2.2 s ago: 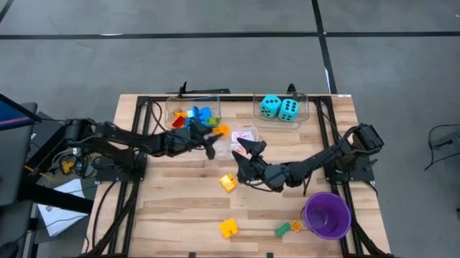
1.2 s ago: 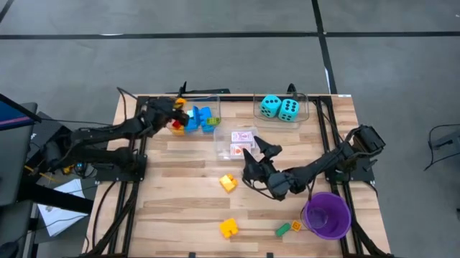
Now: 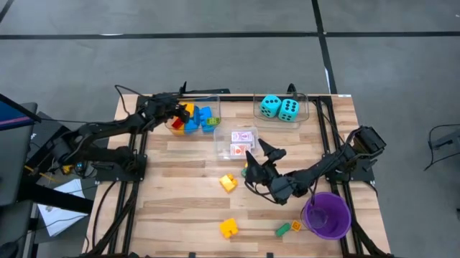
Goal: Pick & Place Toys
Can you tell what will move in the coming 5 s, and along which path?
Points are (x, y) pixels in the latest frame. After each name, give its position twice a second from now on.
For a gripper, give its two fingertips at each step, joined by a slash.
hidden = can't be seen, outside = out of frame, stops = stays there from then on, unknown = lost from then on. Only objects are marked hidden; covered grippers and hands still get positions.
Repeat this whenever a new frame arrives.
robot's left gripper: (179, 101)/(186, 105) (186, 98)/(191, 104) (183, 92)/(187, 99) (186, 86)/(191, 94) (188, 89)/(192, 96) stops
robot's right gripper: (247, 150)/(259, 139) (246, 155)/(261, 142) (234, 188)/(245, 167) (231, 200)/(235, 180) (222, 190)/(230, 174) (224, 188)/(232, 174) (223, 189)/(232, 175) (227, 191)/(236, 177) (228, 191)/(235, 177) (233, 202)/(238, 186) (219, 200)/(220, 182)

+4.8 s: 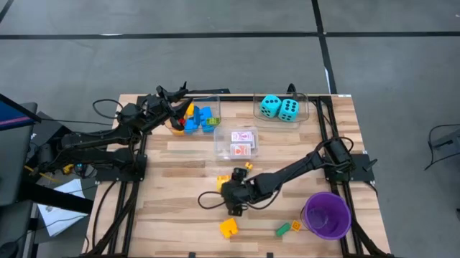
yellow toy block: (224, 183) (224, 183) (224, 186) (224, 186) (224, 186) (228, 175) (234, 161) (234, 155) (230, 154) (226, 154) (224, 152)
robot's left gripper: (189, 90)/(193, 97) (191, 94)/(195, 101) (192, 94)/(195, 102) (192, 94)/(195, 102) (192, 94)/(195, 102) (195, 102)/(198, 110) (204, 128)/(204, 141) (214, 141)/(214, 154) (219, 145)/(220, 157) (222, 148)/(222, 159) (228, 151)/(229, 158)
robot's right gripper: (226, 200)/(228, 183) (221, 192)/(222, 175) (224, 195)/(224, 178) (224, 195)/(225, 180) (224, 194)/(224, 182) (232, 177)/(236, 165) (237, 165)/(241, 154) (231, 156)/(234, 146) (225, 159)/(227, 148) stops

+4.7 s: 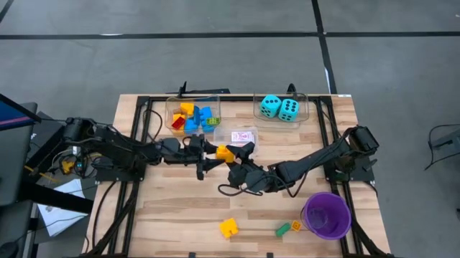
yellow toy block: (225, 153) (223, 151) (222, 149) (209, 134) (189, 111) (199, 105) (199, 110) stops
robot's left gripper: (225, 150)/(225, 161) (228, 152)/(229, 157) (227, 148)/(228, 154) (211, 129)/(214, 134) (191, 110)/(196, 114) (200, 103)/(205, 106) (201, 101)/(207, 105) (201, 100)/(208, 105) (201, 98)/(208, 103) (193, 88)/(200, 95) (188, 86)/(194, 93)
robot's right gripper: (224, 158)/(227, 147) (225, 158)/(227, 147) (223, 161)/(227, 146) (227, 164)/(231, 149) (231, 168)/(237, 153) (234, 172)/(240, 157) (234, 174)/(241, 158) (235, 172)/(242, 156) (233, 169)/(243, 153) (231, 176)/(242, 162) (233, 177)/(246, 171)

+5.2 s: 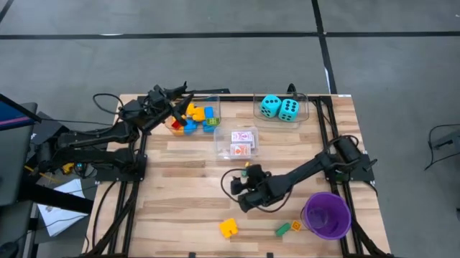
green toy block: (245, 172) (245, 172) (245, 172) (244, 176) (242, 181) (245, 179) (249, 175) (244, 179) (245, 167) (262, 138) (285, 127)
robot's left gripper: (188, 86)/(194, 93) (191, 90)/(196, 98) (192, 91)/(197, 100) (192, 91)/(197, 100) (194, 95)/(198, 104) (204, 121)/(204, 133) (207, 163)/(202, 176) (216, 169)/(214, 182) (214, 175)/(212, 189) (216, 166)/(215, 180) (216, 165)/(215, 178)
robot's right gripper: (234, 177)/(248, 173) (237, 175)/(252, 173) (240, 171)/(252, 170) (243, 172)/(248, 172) (239, 181)/(242, 180) (241, 176)/(245, 174) (246, 171)/(251, 167) (233, 183)/(237, 179) (240, 165)/(242, 161) (258, 134)/(261, 131) (282, 124)/(286, 121)

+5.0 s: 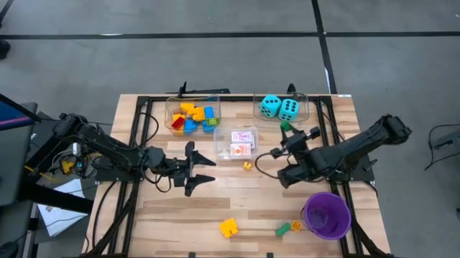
green toy block: (285, 127) (264, 127) (257, 136) (247, 155) (232, 168) (227, 170) (225, 169) (225, 169) (224, 165) (211, 144) (187, 121)
robot's left gripper: (216, 165)/(215, 178) (216, 163)/(216, 177) (216, 163)/(216, 176) (224, 169)/(224, 183) (226, 167)/(231, 178) (223, 166)/(229, 176) (224, 166)/(229, 174) (224, 166)/(228, 172) (223, 163)/(226, 168) (210, 142)/(214, 147) (185, 119)/(191, 124)
robot's right gripper: (282, 124)/(286, 121) (259, 125)/(263, 122) (246, 143)/(248, 138) (244, 161)/(243, 156) (226, 171)/(225, 167) (222, 174)/(221, 169) (222, 173)/(221, 169) (222, 173)/(221, 168) (222, 176)/(220, 166) stops

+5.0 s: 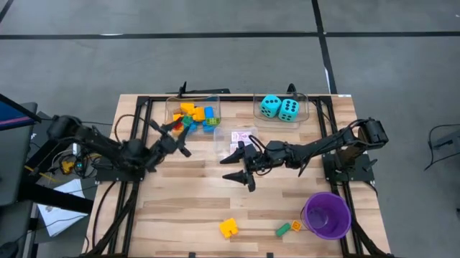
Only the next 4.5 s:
green toy block: (187, 121) (193, 108) (204, 105) (205, 106) (205, 107) (206, 108) (208, 110) stops
robot's left gripper: (185, 119)/(191, 124) (193, 106)/(197, 112) (204, 104)/(207, 109) (206, 104)/(209, 109) (205, 105)/(208, 110) (205, 105)/(209, 110) (205, 103)/(210, 111) (206, 96)/(211, 104) (199, 94)/(203, 104) (200, 95)/(203, 104)
robot's right gripper: (222, 176)/(220, 163) (224, 183)/(221, 170) (224, 186)/(222, 173) (225, 189)/(222, 176) (225, 189)/(222, 176) (225, 189)/(222, 176) (225, 189)/(222, 176) (225, 184)/(226, 172) (236, 184)/(244, 178) (229, 177)/(240, 173)

